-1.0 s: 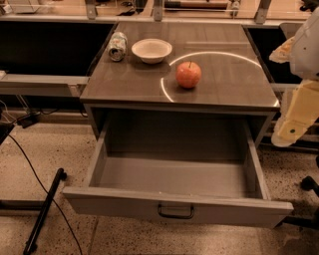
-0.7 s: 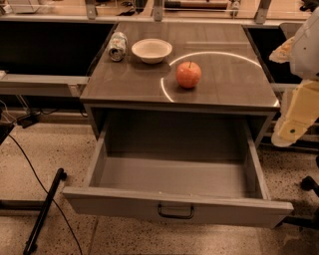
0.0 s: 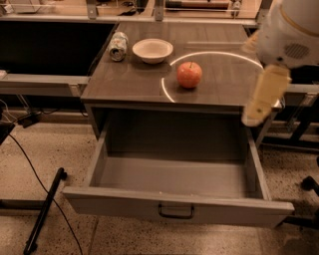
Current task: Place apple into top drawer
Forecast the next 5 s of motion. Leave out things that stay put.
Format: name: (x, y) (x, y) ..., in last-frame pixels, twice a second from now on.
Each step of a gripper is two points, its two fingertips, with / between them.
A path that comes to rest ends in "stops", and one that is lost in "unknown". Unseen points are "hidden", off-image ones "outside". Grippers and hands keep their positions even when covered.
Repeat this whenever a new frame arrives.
red apple: (188, 75) (188, 75) (188, 75) (188, 75) (188, 75) (187, 75) (185, 78) (183, 79) (184, 77) (184, 92) (184, 96)
robot gripper: (250, 123)/(243, 48) (213, 92)/(218, 33) (194, 79)/(207, 30) (184, 80)/(202, 39) (178, 82)/(198, 46) (174, 84)/(192, 53) (174, 85)/(186, 64) (175, 85)/(182, 70) (177, 85)/(183, 66) (178, 105)/(180, 79) (178, 110)/(180, 83)

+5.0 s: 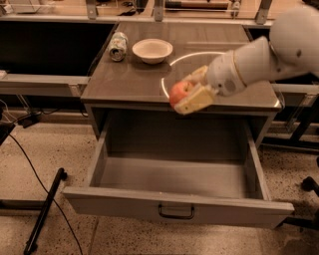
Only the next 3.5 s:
red apple: (184, 96) (182, 126) (183, 136) (170, 151) (158, 167) (156, 170) stops
robot gripper: (178, 110)/(180, 83) (178, 139)/(179, 112) (178, 150)/(179, 123) (165, 165)/(167, 138) (154, 179)/(155, 154) (151, 182)/(153, 157) (151, 182)/(152, 158) (151, 186)/(156, 150)

